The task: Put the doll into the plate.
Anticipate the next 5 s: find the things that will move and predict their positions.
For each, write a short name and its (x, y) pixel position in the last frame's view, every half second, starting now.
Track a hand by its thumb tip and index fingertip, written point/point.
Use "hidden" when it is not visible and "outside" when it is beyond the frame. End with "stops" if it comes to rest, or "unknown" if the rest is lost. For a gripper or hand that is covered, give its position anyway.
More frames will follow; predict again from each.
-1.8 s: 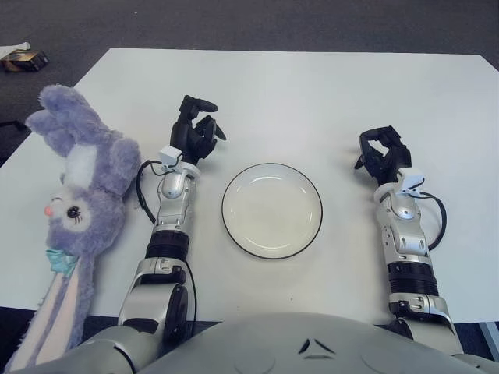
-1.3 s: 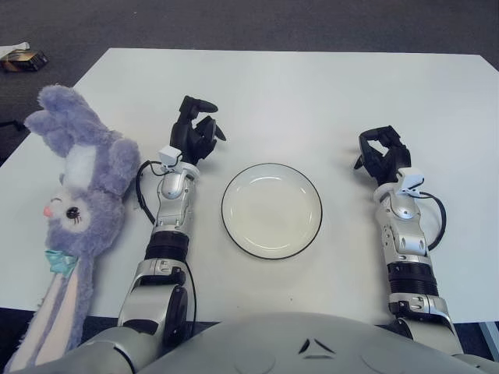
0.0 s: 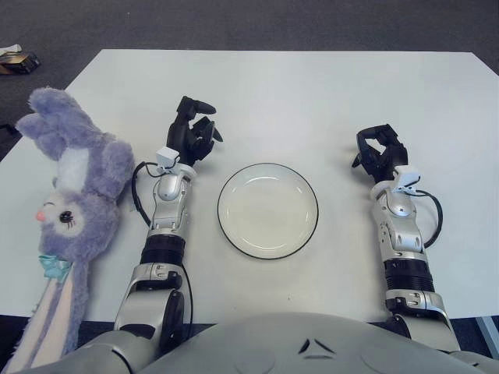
purple plush rabbit doll: (70, 205) (64, 210) (61, 212) (60, 213) (56, 213) (49, 214) stops
left robot hand: (212, 126)/(215, 111) (204, 118)/(205, 101) (194, 98)/(195, 83) (177, 73)/(179, 59) (135, 40)/(146, 29) (84, 18)/(108, 10) (52, 12)/(81, 7) (42, 27)/(67, 14) (31, 42)/(53, 21) (17, 40)/(41, 22) (5, 24)/(27, 13)
right robot hand: (360, 135)/(363, 135) (360, 133)/(363, 133) (360, 131)/(364, 131) (360, 129)/(364, 129) (360, 128)/(363, 128) stops

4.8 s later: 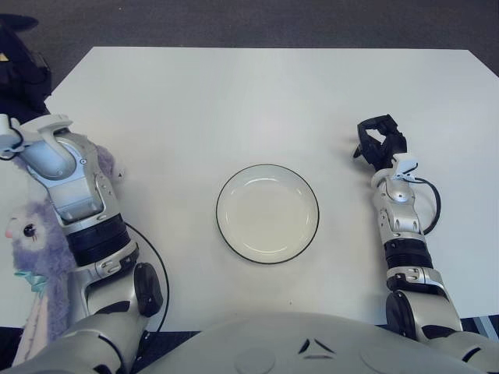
purple plush rabbit doll: (47, 214) (48, 214) (49, 214) (46, 216) (42, 217) (38, 219) (36, 220) (35, 222) (38, 223) (41, 224) (46, 224)
left robot hand: (4, 27)/(37, 21) (6, 19)/(12, 0) (14, 21)/(13, 3) (8, 32)/(6, 11) (1, 48)/(0, 27) (0, 63)/(0, 47) (0, 89)/(0, 71) (0, 132)/(0, 103) (2, 134)/(0, 111) (4, 127)/(0, 114) (4, 121)/(0, 117)
right robot hand: (360, 125)/(363, 125) (360, 123)/(363, 123) (359, 111)/(363, 112) (348, 87)/(353, 88) (332, 64)/(337, 64) (317, 47)/(322, 46) (305, 37)/(308, 36) (298, 39)/(297, 41) (296, 40)/(294, 43) stops

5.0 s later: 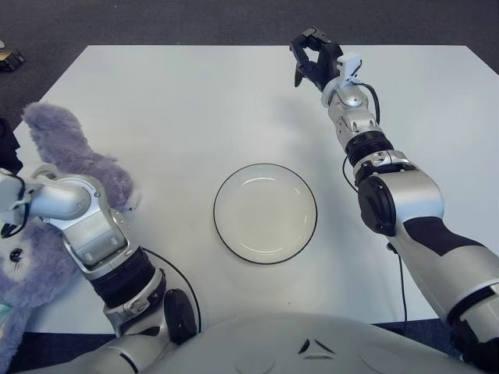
purple plush rabbit doll: (46, 224) (47, 222) (48, 220) (48, 216) (52, 205) (57, 188) (62, 171) (62, 173) (62, 176) stops
left robot hand: (4, 121)/(0, 117) (0, 125)/(0, 117) (0, 125)/(0, 109) (23, 117)/(0, 92) (54, 105)/(10, 77) (88, 92)/(26, 61) (123, 78)/(42, 46) (151, 73)/(77, 37) (179, 68)/(113, 28) (207, 62)/(148, 19) (170, 36)/(153, 19)

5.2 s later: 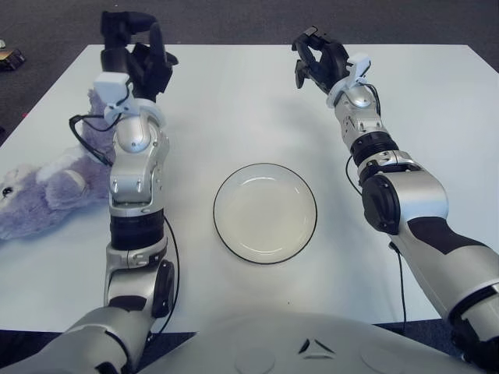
left robot hand: (155, 25)/(154, 19) (132, 33)/(126, 13) (143, 61)/(116, 25) (156, 78)/(112, 40) (143, 96)/(88, 61) (101, 110)/(41, 85) (94, 122)/(35, 96) (115, 144)/(69, 109) (125, 161)/(94, 113) (125, 174)/(104, 118) (125, 180)/(102, 120)
right robot hand: (299, 41)/(293, 47) (296, 42)/(289, 48) (295, 42)/(289, 48) (292, 45)/(288, 50) (291, 46)/(287, 51) (291, 48)/(287, 52) stops

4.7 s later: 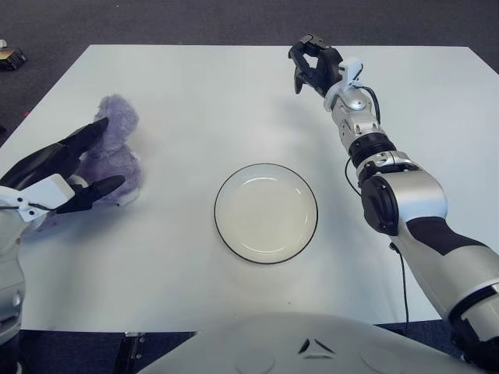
purple plush rabbit doll: (62, 181) (62, 179) (62, 178) (64, 176) (71, 166) (103, 140) (140, 121) (170, 109) (188, 106) (198, 105) (217, 106)
left robot hand: (125, 179)/(108, 120) (126, 180)/(98, 121) (129, 188)/(89, 121) (138, 173)/(91, 129) (141, 159)/(102, 125) (158, 135)/(133, 105) (184, 114)/(168, 91) (208, 100)/(199, 82) (230, 92)/(223, 77) (249, 86)/(244, 72) (271, 80)/(267, 67)
right robot hand: (292, 51)/(289, 55) (292, 51)/(289, 55) (292, 51)/(289, 55) (294, 50)/(291, 54) (296, 49)/(292, 54) (299, 47)/(295, 52) (303, 44)/(298, 50) (308, 41)/(302, 47) (309, 40)/(302, 47) (315, 33)/(309, 38) (321, 19)/(315, 24)

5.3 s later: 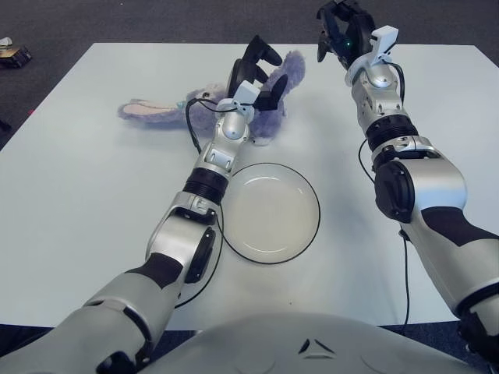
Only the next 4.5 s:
left robot hand: (285, 76)/(281, 63) (297, 72)/(292, 59) (292, 68)/(289, 56) (296, 79)/(289, 62) (283, 96)/(277, 60) (262, 99)/(253, 50) (239, 98)/(227, 39) (222, 102)/(207, 48) (210, 110)/(196, 59) (202, 116)/(189, 69)
right robot hand: (325, 10)/(318, 16) (328, 5)/(321, 11) (329, 3)/(322, 9) (334, 3)/(328, 7) (346, 5)/(340, 10) (348, 5)/(343, 7) (347, 4)/(344, 2) (345, 6)/(343, 3) (322, 21)/(329, 9) (312, 27)/(321, 12)

